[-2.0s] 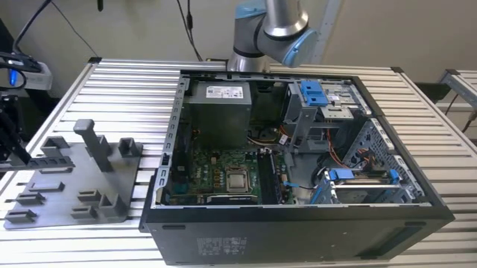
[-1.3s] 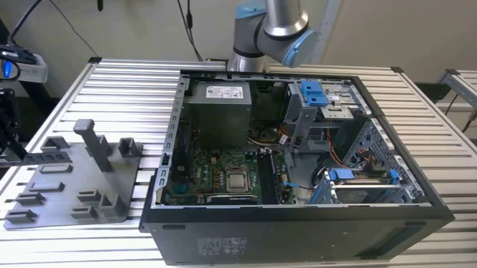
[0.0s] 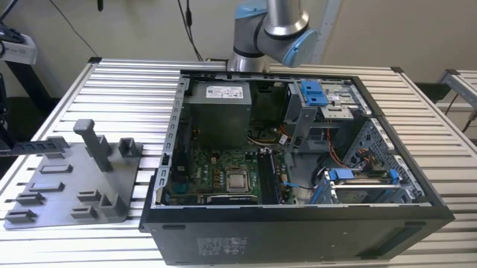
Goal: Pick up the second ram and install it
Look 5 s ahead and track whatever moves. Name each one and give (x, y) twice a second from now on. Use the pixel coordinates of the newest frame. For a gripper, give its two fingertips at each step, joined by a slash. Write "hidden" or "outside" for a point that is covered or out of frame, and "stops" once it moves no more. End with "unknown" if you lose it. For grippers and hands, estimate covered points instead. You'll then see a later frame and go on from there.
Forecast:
RAM stick: (12, 149) (6, 142) (2, 135) (1, 128) (0, 120) (0, 116) (0, 116) (0, 116) (3, 116) (7, 117) (17, 117)
gripper: (10, 149)/(9, 151) (4, 144)/(3, 145) outside outside outside outside outside outside outside (3, 117)/(2, 118) (13, 117)/(12, 118)

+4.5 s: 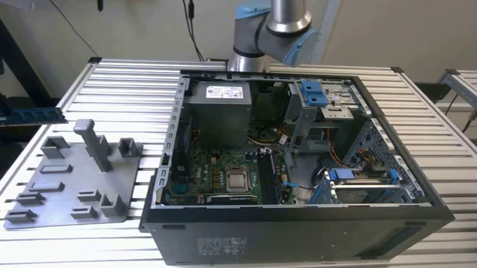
RAM stick: (7, 117) (17, 117) (27, 117) (37, 117) (47, 118) (58, 118) (69, 118) (84, 118) (98, 118) (114, 118) (131, 118)
gripper: (3, 117)/(2, 118) (13, 117)/(12, 118) (23, 116)/(22, 118) (33, 116)/(32, 118) (44, 116)/(43, 118) (54, 116)/(53, 118) (65, 116)/(64, 118) (76, 116)/(76, 118) (92, 116)/(91, 117) (109, 116)/(108, 117) (125, 115)/(125, 117)

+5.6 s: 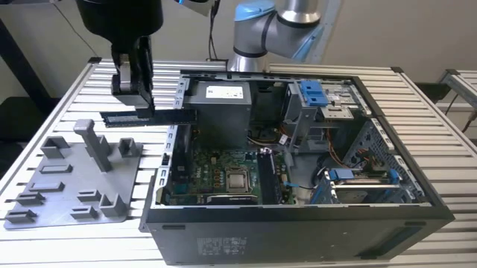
RAM stick: (149, 118) (166, 118) (183, 118) (198, 118) (212, 118) (225, 118) (237, 118) (249, 118) (261, 118) (271, 118) (280, 118)
gripper: (145, 115)/(145, 117) (162, 115)/(162, 117) (178, 115)/(178, 116) (193, 115)/(193, 116) (208, 114)/(208, 116) (222, 114)/(222, 116) (234, 114)/(235, 116) (246, 114)/(247, 116) (257, 114)/(257, 115) (267, 114)/(267, 115) (276, 113)/(277, 115)

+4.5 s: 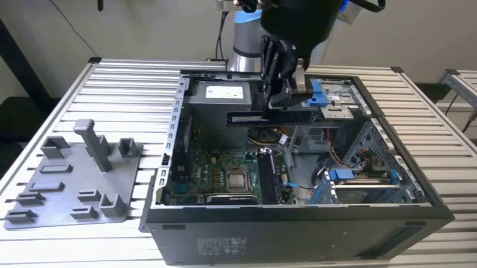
RAM stick: (271, 118) (280, 118) (286, 118) (287, 118) (288, 117) (288, 114) (289, 110) (289, 106) (289, 102) (289, 98) (289, 96)
gripper: (267, 114)/(267, 115) (276, 113)/(277, 115) (285, 113)/(285, 115) (285, 113)/(286, 115) (285, 113)/(286, 115) (286, 109)/(287, 111) (286, 103)/(287, 105) (285, 97)/(286, 99) (285, 93)/(286, 94) stops

